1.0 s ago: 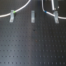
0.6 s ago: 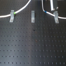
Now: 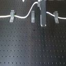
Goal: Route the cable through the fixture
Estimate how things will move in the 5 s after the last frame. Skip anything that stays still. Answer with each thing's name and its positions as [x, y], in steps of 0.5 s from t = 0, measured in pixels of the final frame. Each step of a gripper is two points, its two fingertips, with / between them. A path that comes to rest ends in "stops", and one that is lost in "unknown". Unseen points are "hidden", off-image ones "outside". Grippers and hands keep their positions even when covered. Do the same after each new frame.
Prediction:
white cable with tape marks: [33, 11] [33, 11] [33, 11] [33, 11] [33, 11] [33, 12] [33, 13] [33, 13] stops
robot gripper: [39, 7]/[39, 5] [37, 7]/[38, 5] [37, 8]/[37, 6] [36, 8]/[37, 6] [33, 9]/[34, 7] [32, 12]/[32, 10] [30, 12]/[31, 10] [30, 12]/[31, 11] [30, 13]/[31, 11] [30, 14]/[30, 12] [29, 15]/[30, 13]

